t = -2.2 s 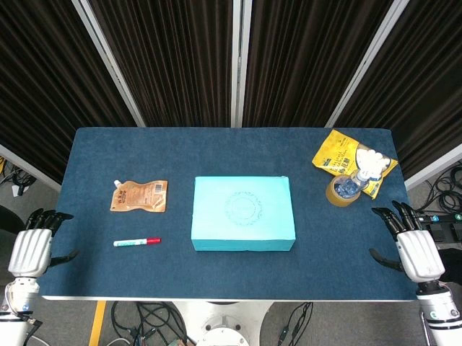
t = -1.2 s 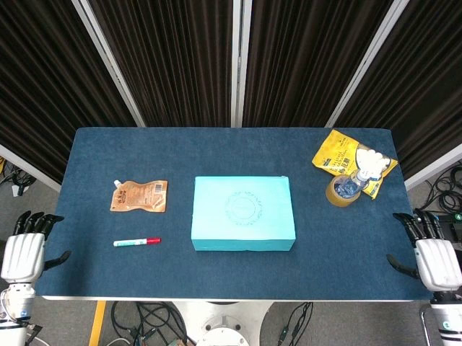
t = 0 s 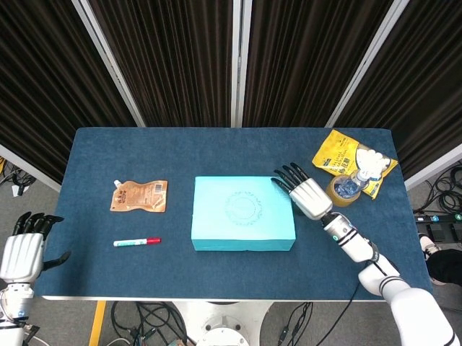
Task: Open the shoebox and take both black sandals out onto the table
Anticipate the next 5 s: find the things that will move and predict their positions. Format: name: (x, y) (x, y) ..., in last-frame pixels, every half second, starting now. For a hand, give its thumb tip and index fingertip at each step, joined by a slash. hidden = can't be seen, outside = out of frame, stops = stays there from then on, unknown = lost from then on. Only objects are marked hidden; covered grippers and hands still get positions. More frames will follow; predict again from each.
turquoise shoebox: (243, 213) (230, 214) (220, 208) (218, 196) (224, 185) (223, 178) (221, 184) (221, 184) (221, 184) (219, 183) (216, 181)
black sandal: hidden hidden hidden hidden (221, 214) (221, 213) (219, 213) (219, 213) (219, 213) (217, 212) (212, 209)
black sandal: hidden hidden hidden hidden (224, 202) (224, 201) (222, 200) (222, 200) (222, 200) (220, 200) (214, 199)
right robot hand: (287, 209)/(271, 179) (277, 212)/(260, 192) (274, 212)/(259, 192) (271, 197)/(266, 180) (274, 185)/(277, 166) (275, 191)/(277, 150) (273, 207)/(262, 172) (234, 210)/(222, 192) (225, 214)/(214, 198) (217, 221)/(207, 205) (212, 219)/(204, 202)

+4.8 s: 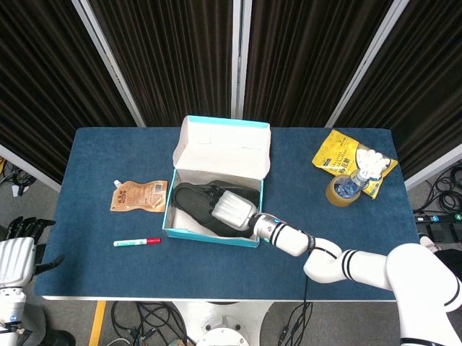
black sandal: (214, 210) (208, 207) (201, 206) (207, 231) (214, 256) (213, 264) (212, 265) (212, 265) (212, 265) (214, 267) (215, 271)
black sandal: (217, 199) (213, 199) (213, 199) (213, 199) (213, 199) (213, 199) (213, 199) (213, 199) (212, 200) (214, 207) (216, 216)
right robot hand: (214, 220)/(206, 204) (213, 219)/(204, 202) (215, 222)/(205, 204) (220, 243)/(210, 230) (223, 261)/(214, 251) (224, 255)/(211, 245) (229, 225)/(213, 209) (224, 199)/(212, 182) (215, 201)/(204, 185) (212, 203)/(203, 187) (211, 209)/(201, 193)

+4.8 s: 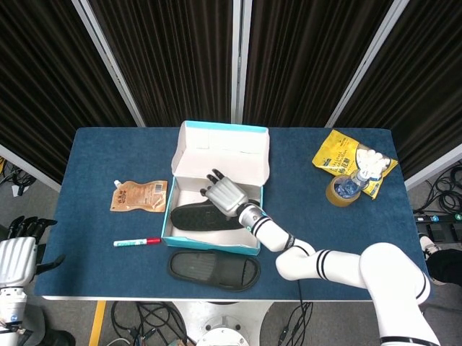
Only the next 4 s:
black sandal: (215, 216) (217, 216) (219, 210) (216, 204) (250, 193) (291, 199) (302, 220) (300, 238) (300, 238)
right robot hand: (210, 208)/(201, 191) (212, 211)/(202, 195) (212, 209)/(201, 193) (214, 203)/(203, 185) (258, 197)/(248, 178) (306, 202)/(295, 185) (319, 211)/(303, 185) (331, 222)/(315, 181) (383, 236)/(381, 200)

